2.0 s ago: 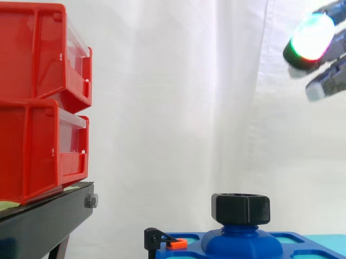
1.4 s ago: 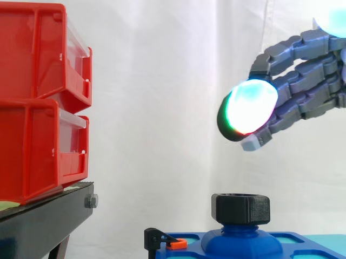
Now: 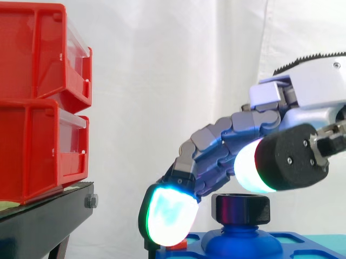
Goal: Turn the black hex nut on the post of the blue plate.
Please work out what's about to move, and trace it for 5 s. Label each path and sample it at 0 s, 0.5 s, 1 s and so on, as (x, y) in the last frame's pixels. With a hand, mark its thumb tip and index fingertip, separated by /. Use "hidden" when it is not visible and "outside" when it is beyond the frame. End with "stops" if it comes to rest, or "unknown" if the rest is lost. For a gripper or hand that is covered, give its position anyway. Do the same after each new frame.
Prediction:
five-fingered robot hand: (238, 170)/(164, 243) (248, 190)/(181, 255) (245, 178)/(181, 238) (248, 173)/(187, 230) (250, 169)/(192, 222) (253, 164)/(197, 214) (240, 143)/(183, 197) (225, 116)/(165, 180) (238, 118)/(173, 196) (259, 138)/(192, 217) (265, 147)/(202, 219)

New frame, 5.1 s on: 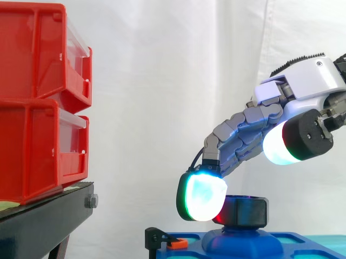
five-fingered robot hand: (266, 148)/(203, 219) (269, 151)/(200, 210) (273, 149)/(210, 208) (263, 118)/(199, 177) (256, 86)/(181, 158) (259, 81)/(173, 166) (270, 116)/(187, 201) (275, 148)/(199, 221) (277, 162)/(203, 222) (277, 165)/(204, 214) (277, 152)/(216, 205)

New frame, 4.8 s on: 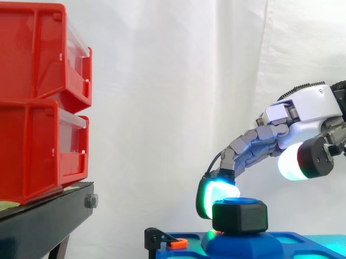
five-fingered robot hand: (281, 165)/(221, 218) (272, 133)/(209, 185) (269, 113)/(195, 174) (258, 109)/(178, 188) (249, 128)/(171, 205) (253, 146)/(179, 216) (256, 164)/(186, 228) (257, 168)/(190, 227) (253, 149)/(188, 207) (250, 131)/(186, 187) (246, 117)/(176, 181)

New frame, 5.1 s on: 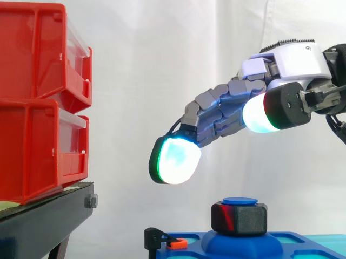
five-fingered robot hand: (245, 115)/(173, 181) (267, 136)/(189, 213) (275, 154)/(200, 228) (271, 158)/(200, 222) (270, 157)/(200, 213) (271, 158)/(207, 211) (266, 141)/(199, 197) (261, 122)/(186, 185) (269, 147)/(191, 220) (267, 172)/(194, 238) (272, 183)/(194, 237)

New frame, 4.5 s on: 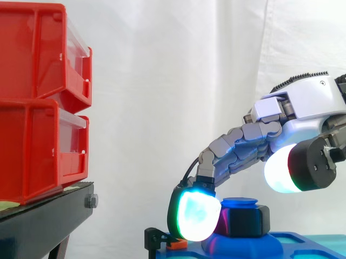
five-fingered robot hand: (267, 172)/(194, 238) (272, 183)/(194, 237) (276, 193)/(194, 235) (281, 204)/(195, 233) (281, 218)/(196, 233) (278, 222)/(197, 232) (277, 221)/(198, 231) (280, 183)/(206, 212) (285, 135)/(216, 189) (303, 94)/(247, 159) (330, 57)/(292, 124)

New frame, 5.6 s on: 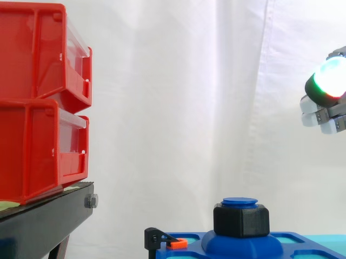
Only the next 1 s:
five-fingered robot hand: (345, 16)/(326, 98) (345, 0)/(321, 87) (345, 0)/(320, 87)

